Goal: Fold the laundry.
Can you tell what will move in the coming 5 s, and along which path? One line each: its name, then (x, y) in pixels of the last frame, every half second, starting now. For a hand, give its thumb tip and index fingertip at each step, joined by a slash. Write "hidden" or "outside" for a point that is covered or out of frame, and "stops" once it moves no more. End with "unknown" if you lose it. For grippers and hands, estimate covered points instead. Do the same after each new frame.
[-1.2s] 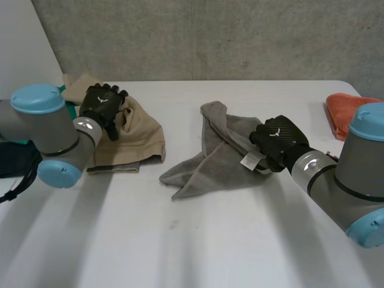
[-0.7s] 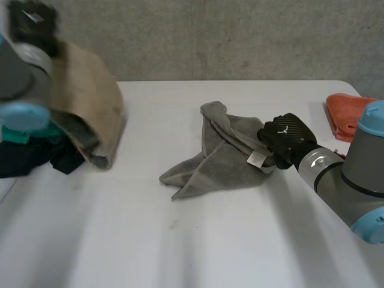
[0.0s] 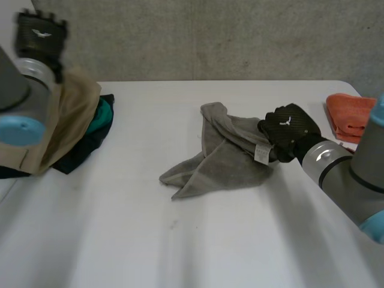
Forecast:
gray towel: (224, 154) (222, 159) (220, 165) (220, 165) (221, 163) (237, 125) (238, 135) (239, 145) (240, 155) (236, 155) (232, 156)
left robot hand: (59, 81)/(65, 25) (107, 127)/(120, 70) (154, 174)/(175, 114) (185, 182)/(205, 136) (204, 165)/(218, 144) (115, 98)/(121, 84) (127, 127)/(136, 109) (139, 156)/(151, 134) (151, 185)/(166, 160) (143, 166)/(154, 144) (135, 146)/(143, 128)
right robot hand: (277, 157)/(264, 133) (281, 157)/(267, 122) (285, 158)/(270, 110) (277, 164)/(266, 127) (262, 175)/(259, 163) (306, 98)/(295, 83) (310, 112)/(300, 98) (314, 125)/(304, 114) (318, 139)/(309, 130) (329, 136)/(320, 128) (341, 134)/(331, 126)

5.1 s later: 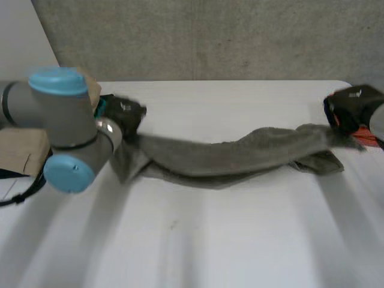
gray towel: (231, 156) (231, 102) (228, 137) (227, 148) (229, 147) (231, 146) (221, 142) (216, 140) (204, 139) (215, 162) (217, 84)
left robot hand: (133, 142)/(140, 125) (119, 86)/(123, 72) (124, 145)/(135, 117) (120, 191)/(136, 161) (121, 181)/(136, 157) (125, 159)/(136, 143) (121, 115)/(129, 100) (117, 92)/(122, 76) (109, 98)/(114, 81) (104, 166)/(114, 150) outside
right robot hand: (343, 133)/(334, 126) (351, 74)/(350, 64) (328, 144)/(323, 123) (324, 179)/(315, 154) (328, 182)/(317, 152) (332, 180)/(320, 147) (316, 192)/(303, 161) (303, 197)/(291, 167) (308, 175)/(299, 155) (345, 185)/(330, 173) outside

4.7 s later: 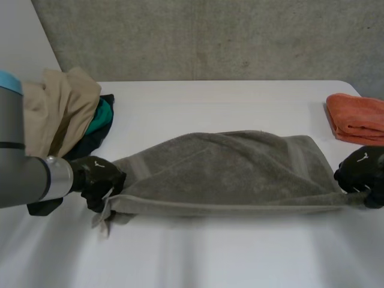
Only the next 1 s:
gray towel: (227, 179) (210, 21) (211, 128)
left robot hand: (104, 208)/(116, 193) outside (109, 148)/(120, 133)
right robot hand: (367, 202)/(347, 191) outside (316, 144)/(308, 132)

